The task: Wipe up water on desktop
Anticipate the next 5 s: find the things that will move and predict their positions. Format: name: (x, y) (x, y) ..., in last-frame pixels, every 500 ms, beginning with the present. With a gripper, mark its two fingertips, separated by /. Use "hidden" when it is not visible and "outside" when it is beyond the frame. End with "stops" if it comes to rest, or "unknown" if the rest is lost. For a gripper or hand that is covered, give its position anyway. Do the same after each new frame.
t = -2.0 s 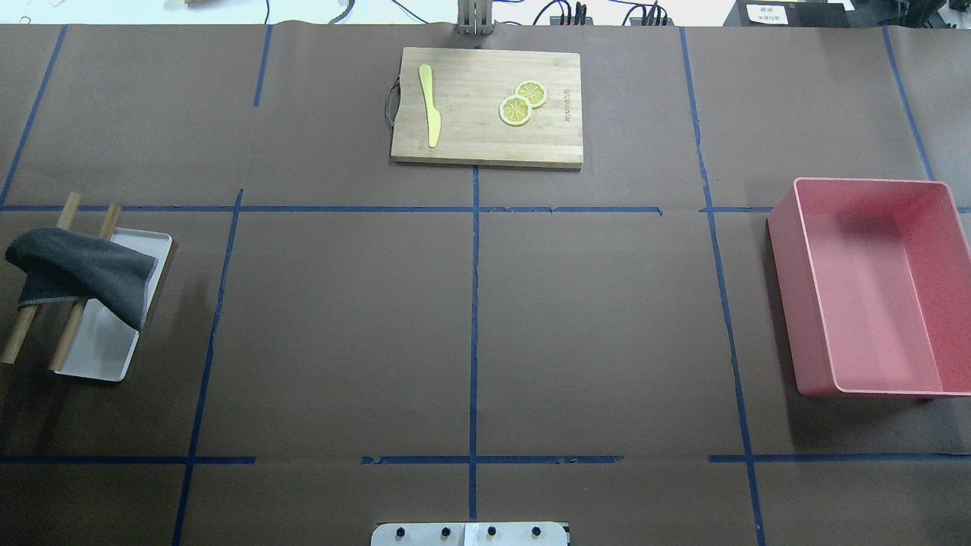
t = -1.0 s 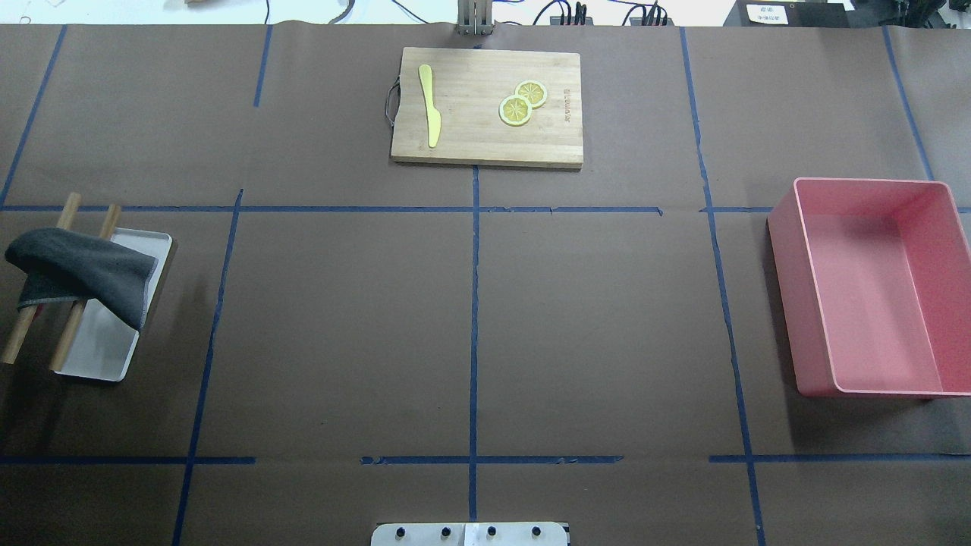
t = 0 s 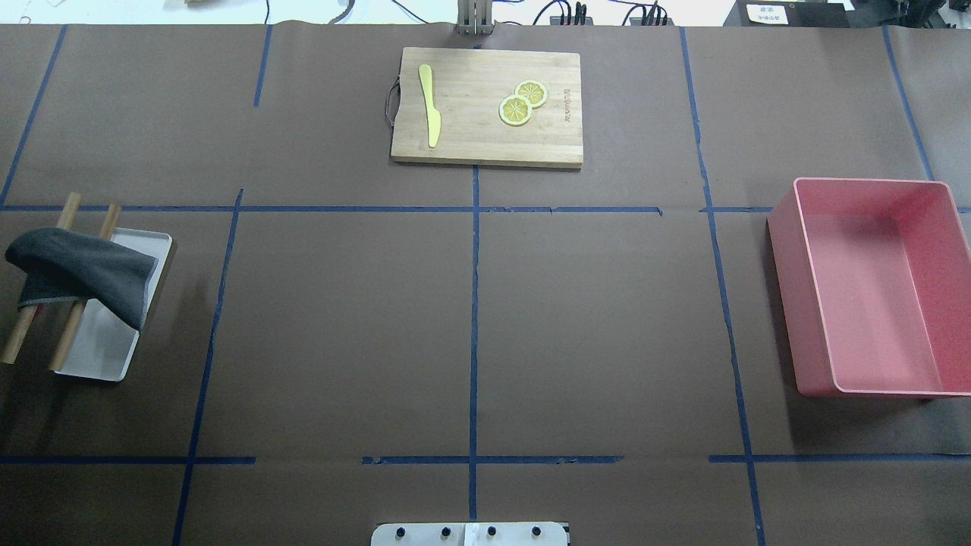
grey cloth: (83, 273) (83, 273) (83, 273) (85, 274) (87, 271) (88, 265) (163, 246) (237, 227) (329, 225) (417, 228) (455, 225)
robot's left gripper: outside outside (19, 238)/(77, 245) (36, 252)/(87, 259) (44, 252)/(74, 256) (54, 246)/(60, 247) (60, 232)/(65, 233) (138, 193)/(143, 192) (298, 206)/(304, 204) (393, 206)/(398, 203) (427, 206)/(431, 202)
robot's right gripper: outside outside outside outside outside outside outside (887, 211)/(935, 202) (719, 219)/(769, 211) (570, 223)/(624, 221) (507, 242)/(566, 237)

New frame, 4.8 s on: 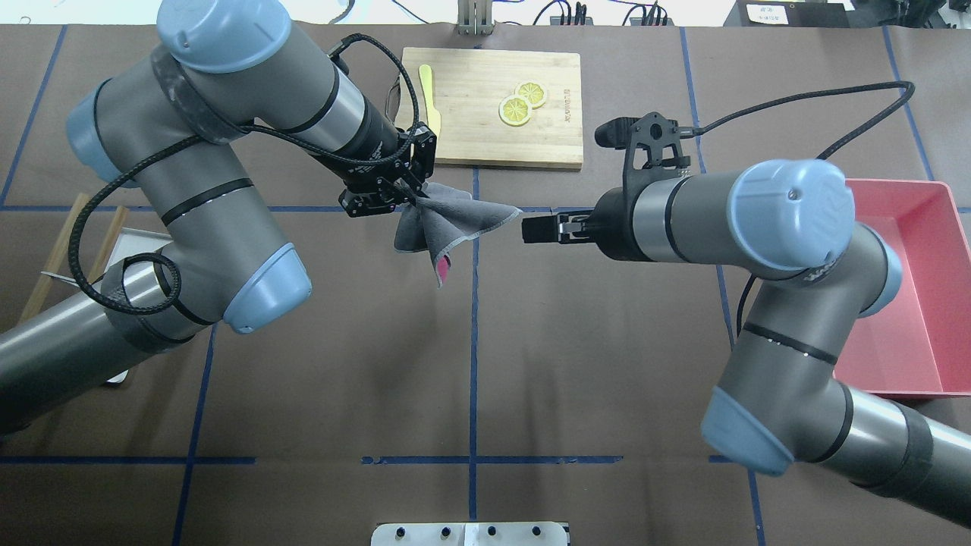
grey cloth: (448, 224) (466, 227) (473, 232) (483, 245) (489, 253) (492, 254) (494, 256) (493, 258) (534, 263) (594, 284) (652, 300)
robot's left gripper: (417, 205)/(421, 202) (438, 209)/(442, 205) (448, 211)/(452, 207) (461, 228)/(465, 224) (476, 232)/(480, 228) (479, 233)/(483, 229) (478, 241)/(488, 231) (465, 254)/(502, 215) (450, 239)/(499, 187) (427, 211)/(474, 157) (417, 205)/(464, 151)
robot's right gripper: (523, 231)/(581, 228) (490, 260)/(550, 251) (475, 273)/(537, 256) (472, 276)/(533, 252) (471, 282)/(528, 257) (490, 269)/(514, 259) (506, 268)/(508, 267) (508, 268)/(510, 267) (548, 270)/(551, 269) (617, 293)/(619, 292) (694, 326)/(696, 325)

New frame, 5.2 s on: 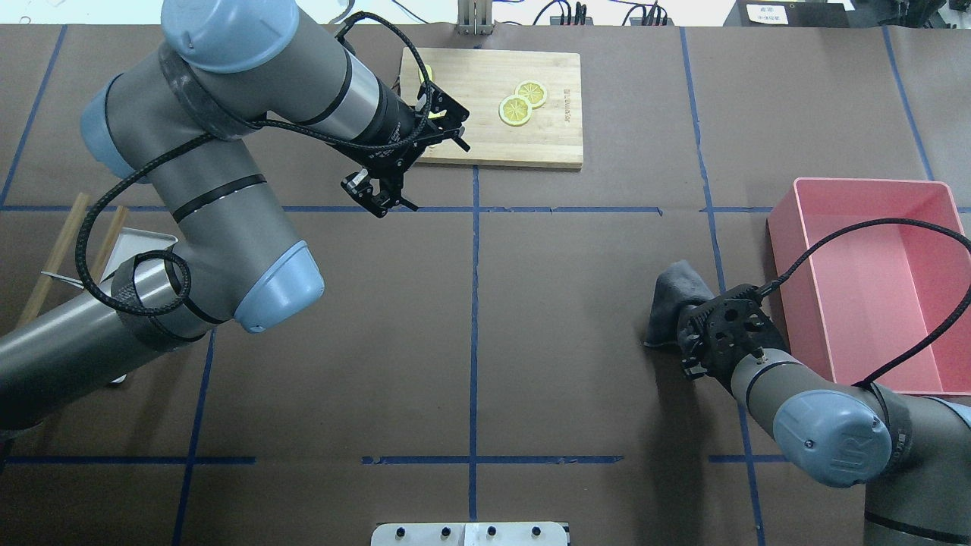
grey cloth: (680, 308) (635, 327) (574, 333) (595, 339) (671, 342) (644, 339) (574, 343) (551, 344) (630, 339) (629, 345) (557, 353)
robot's left gripper: (414, 201)/(460, 147) (388, 179)/(435, 126) (324, 177)/(373, 129) (274, 165)/(324, 119) (253, 168)/(304, 124) (212, 174)/(265, 136) (92, 177)/(153, 157) outside/(23, 191) outside outside outside
robot's right gripper: (696, 345)/(698, 344) (611, 363)/(613, 362) (538, 362)/(540, 361) (595, 347)/(597, 346) (698, 352)/(700, 350) (647, 349)/(649, 348) (540, 356)/(542, 355) (548, 359)/(550, 358) (653, 350)/(655, 349) (643, 355)/(645, 354) (549, 366)/(551, 365)

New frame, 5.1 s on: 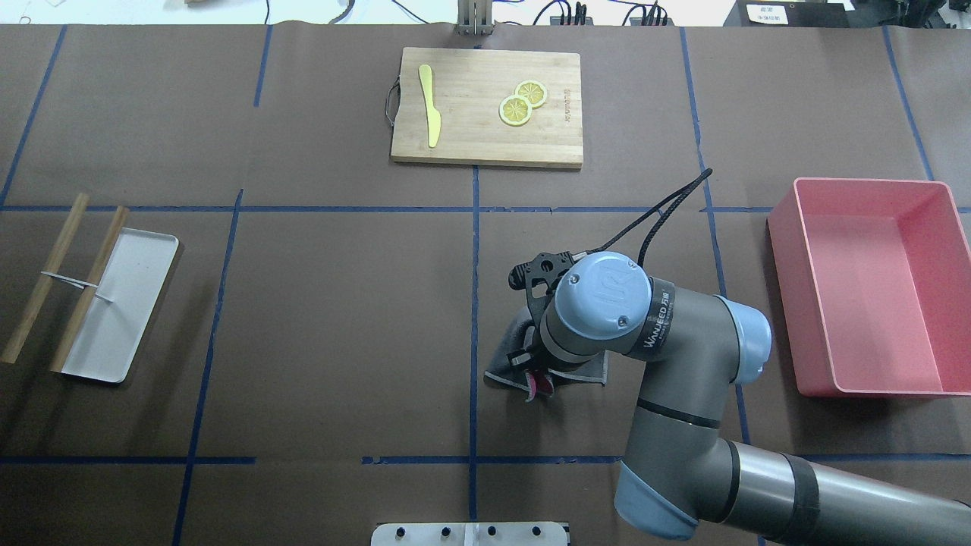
grey cloth: (543, 355) (609, 300) (768, 258) (923, 260) (896, 283) (872, 300) stops
robot's right gripper: (540, 362)/(542, 362) (605, 298)/(607, 298) (801, 260)/(803, 260) (953, 268)/(955, 266) (952, 274)/(958, 271) (938, 280)/(969, 262) outside outside outside outside outside

